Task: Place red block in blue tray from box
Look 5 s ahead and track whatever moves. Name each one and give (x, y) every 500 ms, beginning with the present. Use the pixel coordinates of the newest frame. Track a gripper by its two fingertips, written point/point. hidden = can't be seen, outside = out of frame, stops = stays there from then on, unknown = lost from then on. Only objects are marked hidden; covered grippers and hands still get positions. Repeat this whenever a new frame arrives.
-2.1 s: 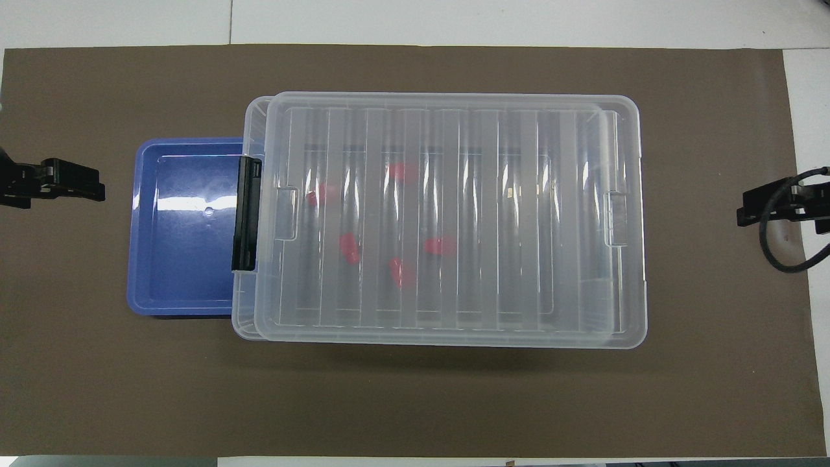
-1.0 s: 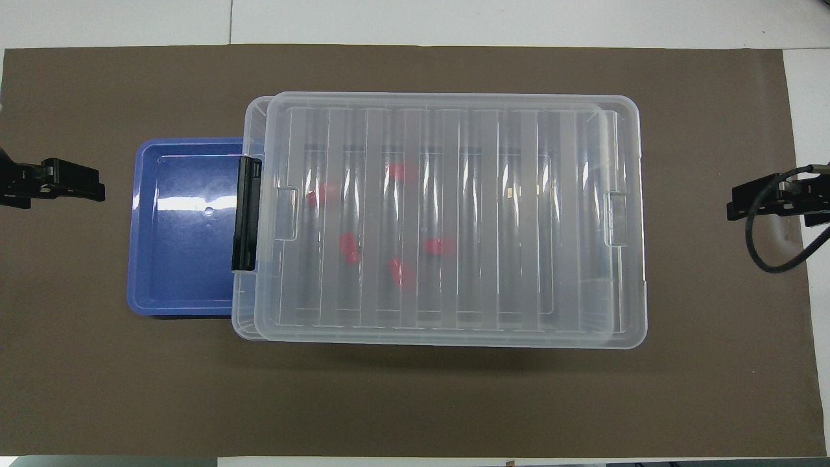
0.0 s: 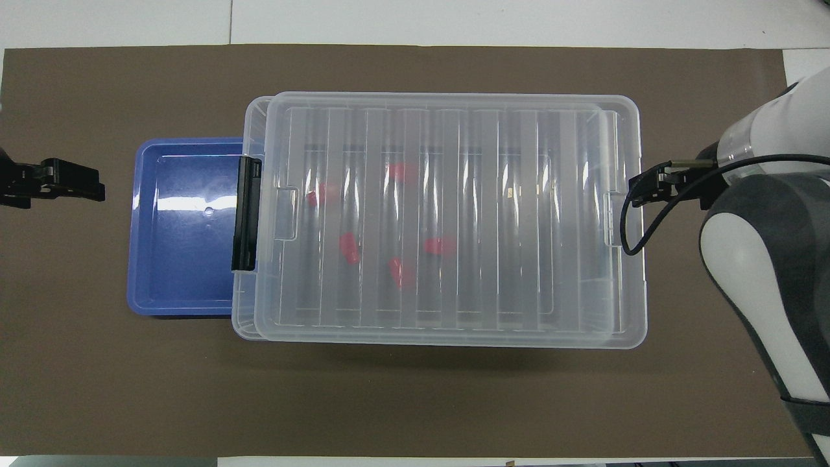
clear ribbed plastic lid: (449, 219) (449, 219) (449, 219) (449, 219) (463, 219) (492, 219) (522, 219) (541, 220) (553, 222) (566, 223) (572, 224)
robot's left gripper: (92, 189)/(21, 197) (92, 189)/(21, 197) (92, 189)/(21, 197) (92, 189)/(21, 197) (92, 189)/(21, 197) (95, 192)/(24, 199) (157, 190)/(89, 194) (280, 208)/(220, 215) (337, 215)/(287, 227) (351, 225)/(307, 237) (356, 231)/(328, 240)
robot's right gripper: (690, 206)/(630, 205) (677, 218)/(619, 217) (674, 228)/(617, 229) (680, 230)/(625, 232) (698, 229)/(642, 231) (724, 225)/(668, 229) (760, 222)/(704, 228) (782, 222)/(726, 230) (791, 223)/(734, 231) (804, 225)/(748, 234) (811, 226)/(755, 236)

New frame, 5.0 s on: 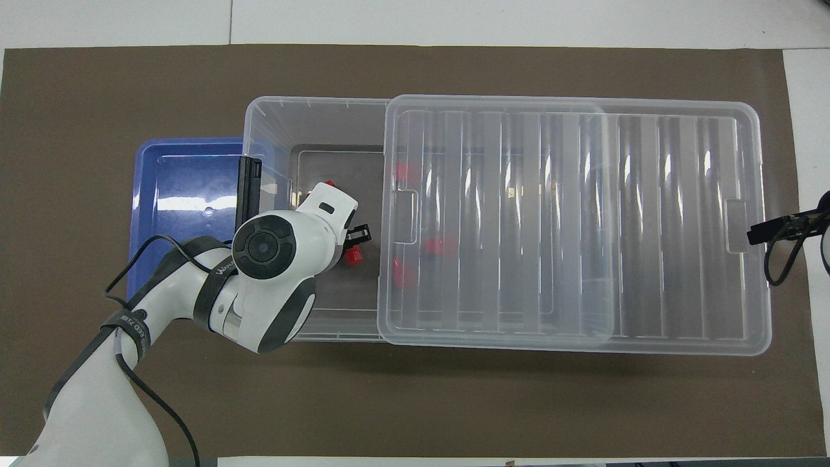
small red block: (351, 252) (347, 251) (319, 248) (212, 250) (155, 237) (172, 227) (199, 219) stops
robot's left gripper: (356, 231)/(328, 240) (351, 230)/(335, 235) (317, 225)/(299, 232) (222, 226)/(201, 232) (146, 215)/(126, 217) (190, 202)/(173, 203) (208, 203)/(184, 203) (187, 189)/(134, 190) (119, 174)/(50, 175) (89, 183)/(14, 185) (92, 188)/(17, 190)
robot's right gripper: (811, 226)/(755, 236) (816, 227)/(760, 236) (825, 214)/(767, 224) (823, 204)/(761, 214) outside/(780, 209) outside/(805, 208) outside/(801, 212) outside/(781, 208) outside/(775, 210) outside/(768, 209) (829, 206)/(759, 208)

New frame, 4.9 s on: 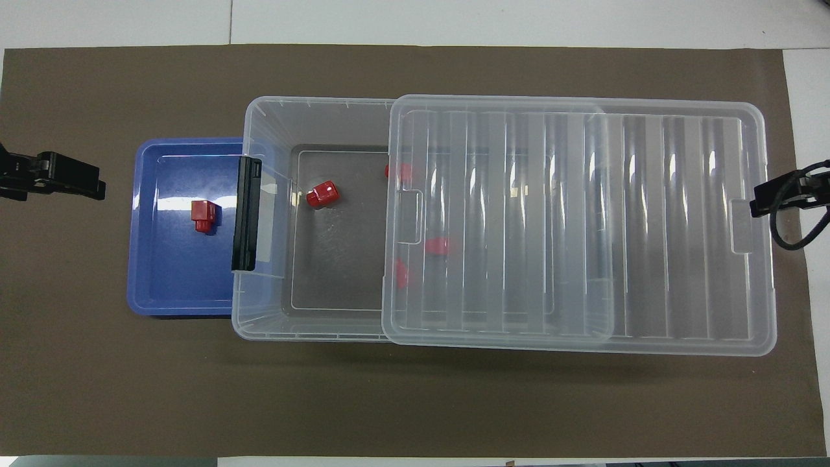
clear ribbed plastic lid: (577, 224) (577, 224) (577, 224) (577, 224) (570, 224) (543, 222) (514, 220) (486, 219) (464, 219) (456, 219) (451, 219)
robot's right gripper: outside/(759, 208) outside/(767, 204) outside (800, 224)/(799, 224) (767, 221)/(766, 221) (734, 216)/(733, 216) (700, 214)/(700, 214) (676, 213)/(675, 213) (656, 213)/(656, 213) (646, 213)/(646, 213) (645, 213)/(644, 213)

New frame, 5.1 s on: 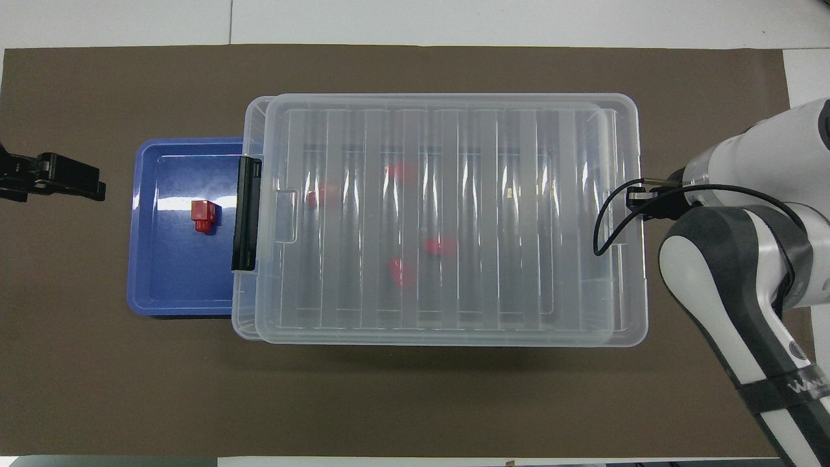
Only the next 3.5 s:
robot's right gripper: (642, 213)/(641, 213) (633, 214)/(633, 214) (634, 215)/(633, 215) (688, 219)/(655, 217) (780, 214)/(709, 210) (790, 212)/(717, 209) (807, 214)/(734, 207) (807, 212)/(734, 205)

